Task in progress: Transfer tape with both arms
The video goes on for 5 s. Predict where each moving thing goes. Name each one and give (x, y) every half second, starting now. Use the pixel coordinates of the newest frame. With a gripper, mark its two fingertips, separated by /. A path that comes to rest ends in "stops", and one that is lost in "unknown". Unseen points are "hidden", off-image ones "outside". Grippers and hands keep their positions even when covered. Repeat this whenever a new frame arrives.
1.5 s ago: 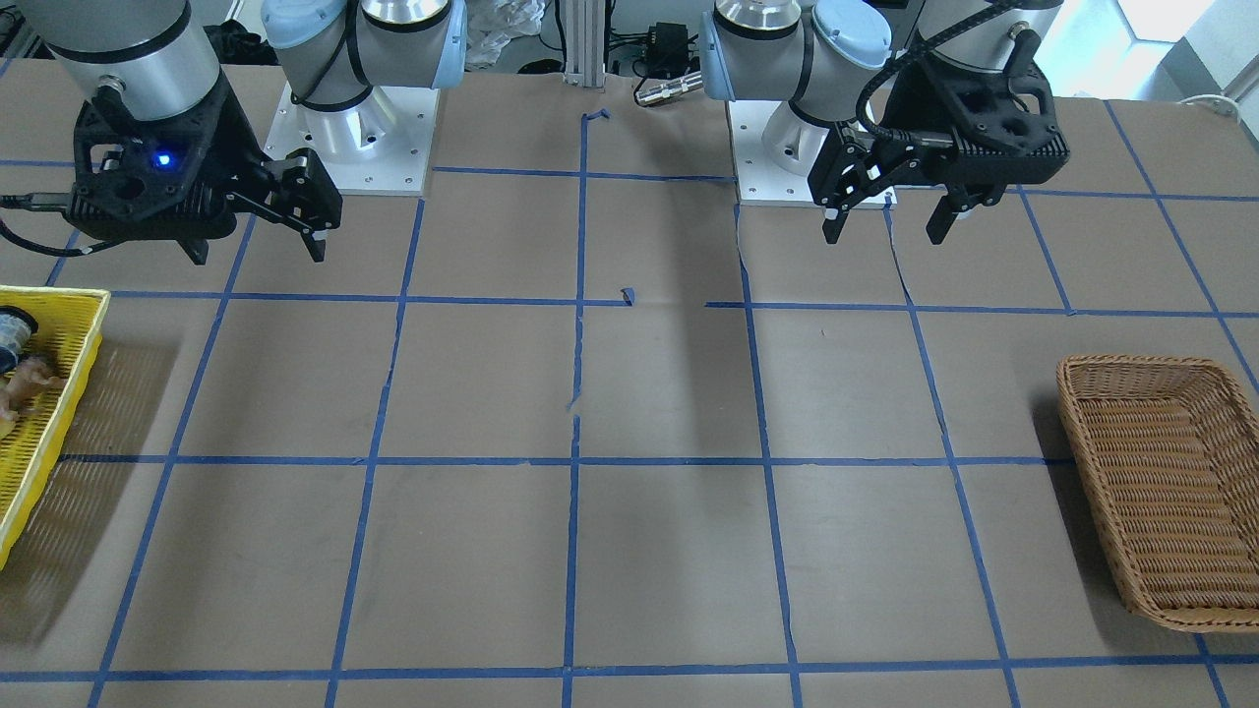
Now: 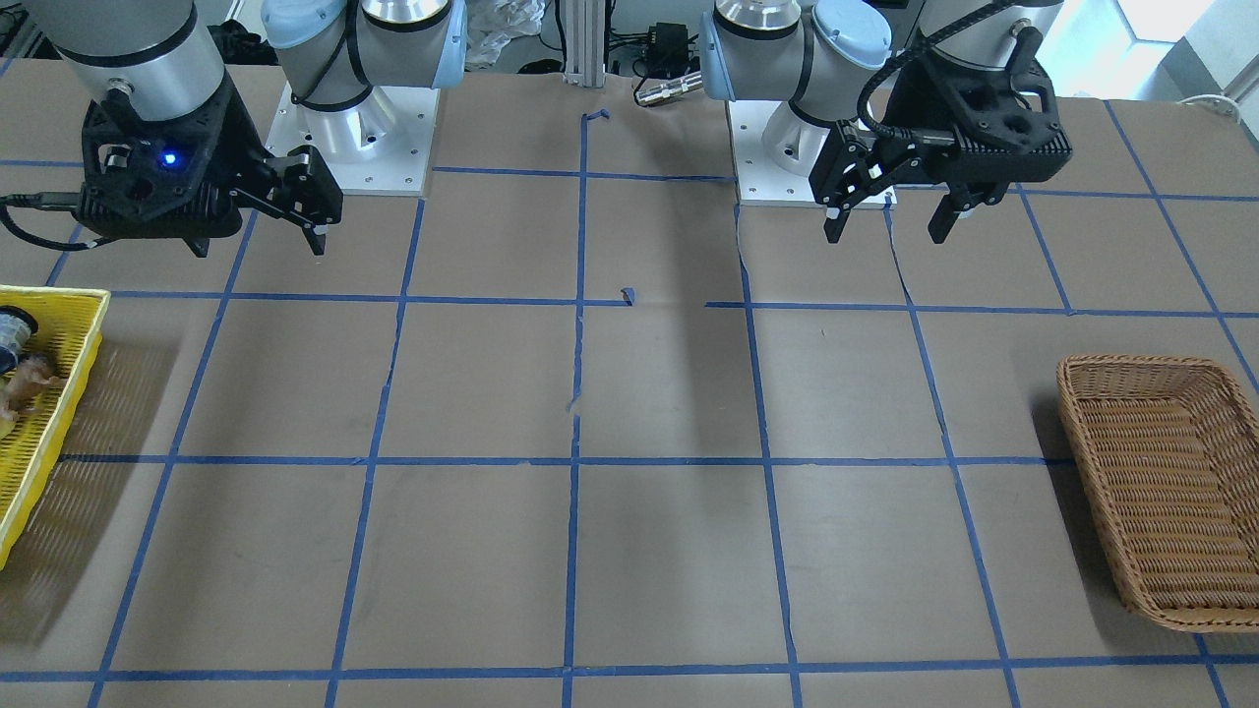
robot's right gripper: (316, 246)/(209, 247) (308, 245)/(199, 245) (299, 244)/(190, 242) (326, 242)/(221, 244) (334, 242)/(229, 246) (191, 264)/(71, 284) outside outside outside outside outside

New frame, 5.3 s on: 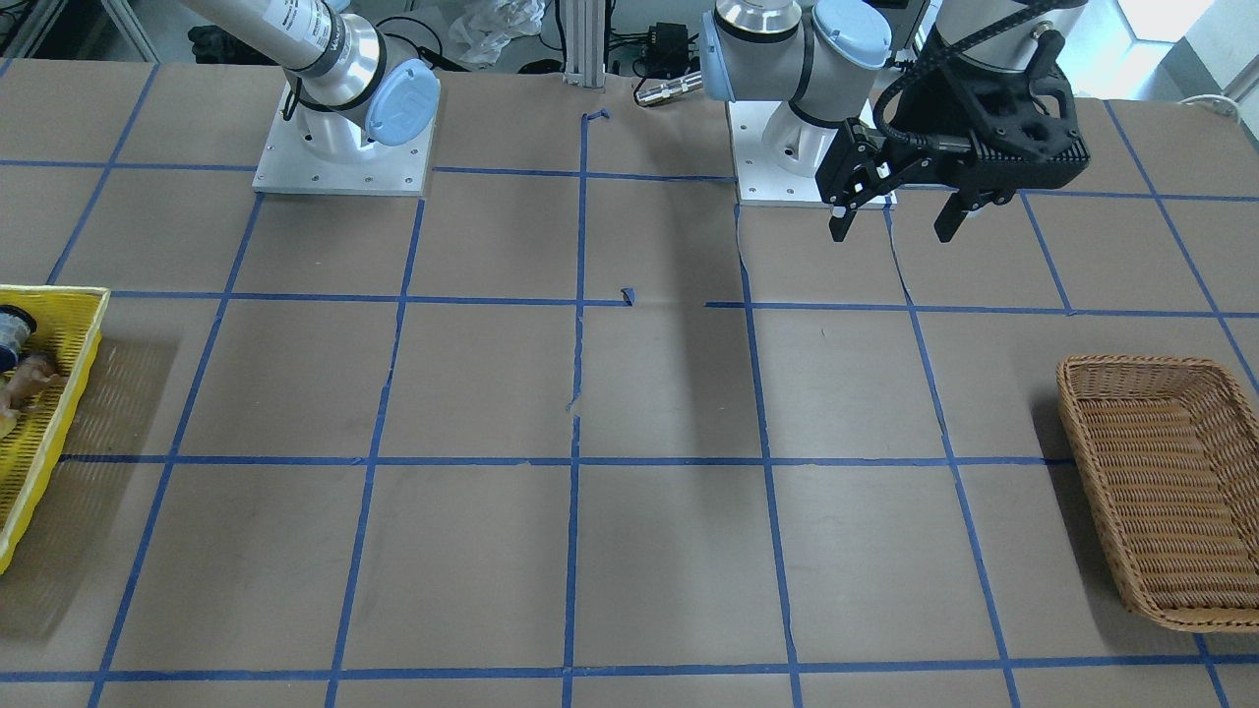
yellow tape roll: hidden hidden hidden hidden (103, 462) (294, 479) (485, 495) (561, 501) (567, 501) stops
robot's left gripper: (935, 235)/(839, 236) (936, 235)/(840, 236) (938, 234)/(842, 235) (938, 233)/(842, 234) (937, 234)/(842, 234) (937, 234)/(841, 234) (937, 233)/(842, 234) (939, 233)/(844, 234) (939, 232)/(844, 233) (935, 236)/(841, 237) (878, 306)/(787, 304)
robot's right gripper: outside outside outside outside (166, 433)/(142, 438) (471, 477)/(451, 477) (596, 493)/(579, 492) (614, 503)/(597, 501) (635, 485)/(573, 479) (484, 425)/(391, 418) (347, 300)/(239, 292)

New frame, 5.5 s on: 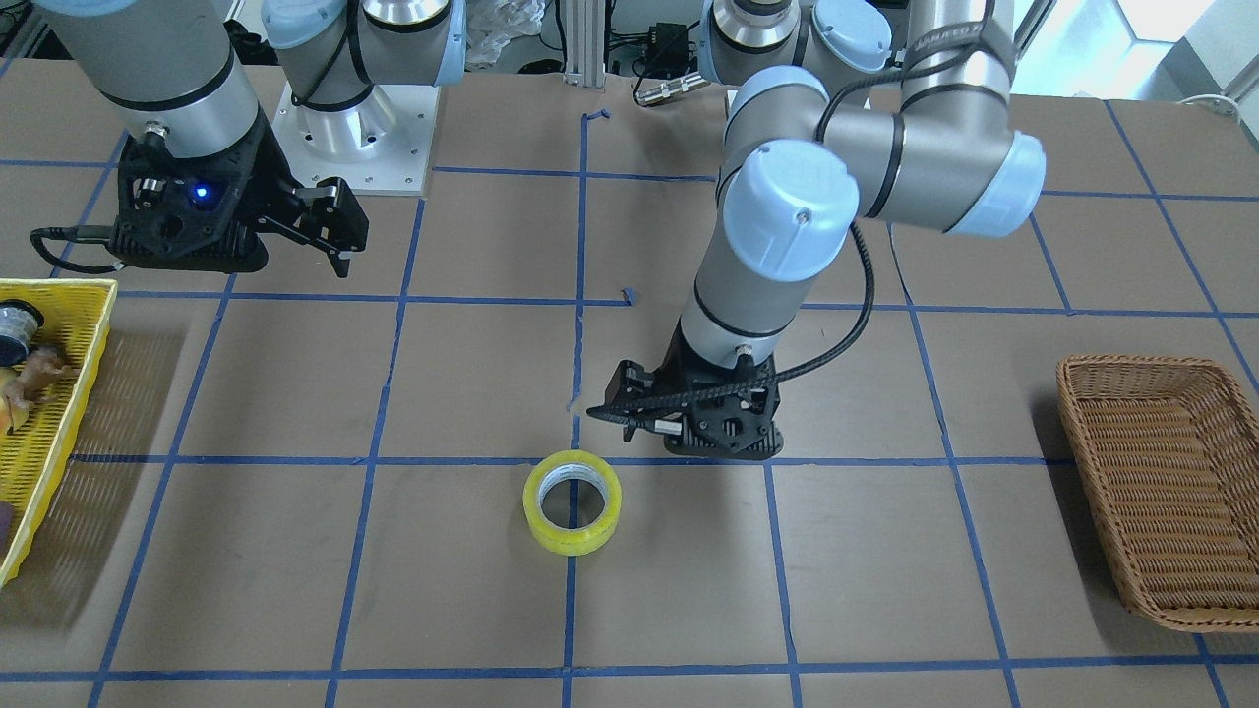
yellow tape roll: (572, 501) (572, 501) (572, 501) (611, 500) (688, 496) (867, 469) (1065, 438) (1191, 430) (1177, 468) (1170, 482) (1167, 484)
robot's left gripper: (717, 437)/(633, 430) (670, 490)/(593, 487) (641, 498)/(577, 499) (617, 495)/(600, 495) (721, 494)/(702, 495) (984, 464)/(964, 462) (1193, 413)/(1172, 410) outside/(1256, 443) (1238, 478)/(1221, 474) (1240, 494)/(1197, 486) (1212, 466)/(1130, 447)

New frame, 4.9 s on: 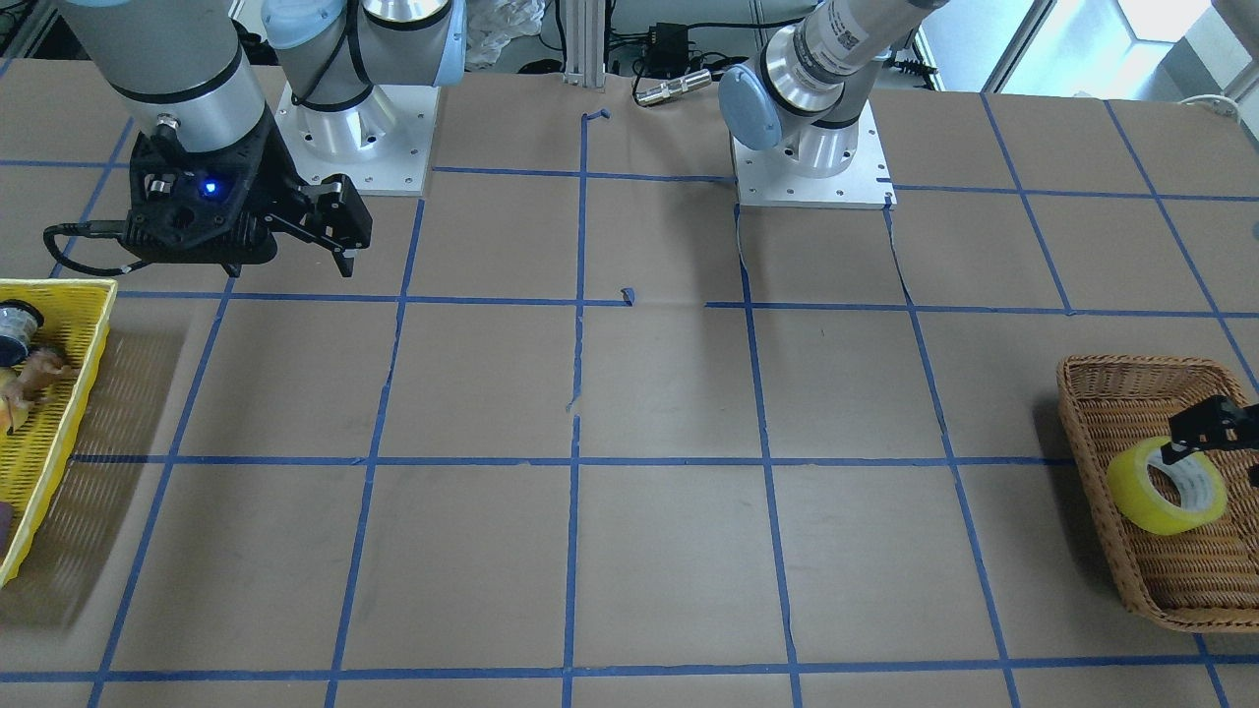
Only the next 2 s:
robot's left gripper: (1240, 478)/(1167, 460) (1090, 411)/(1005, 403) (946, 296)/(853, 301) (913, 240)/(822, 248) (929, 236)/(835, 245)

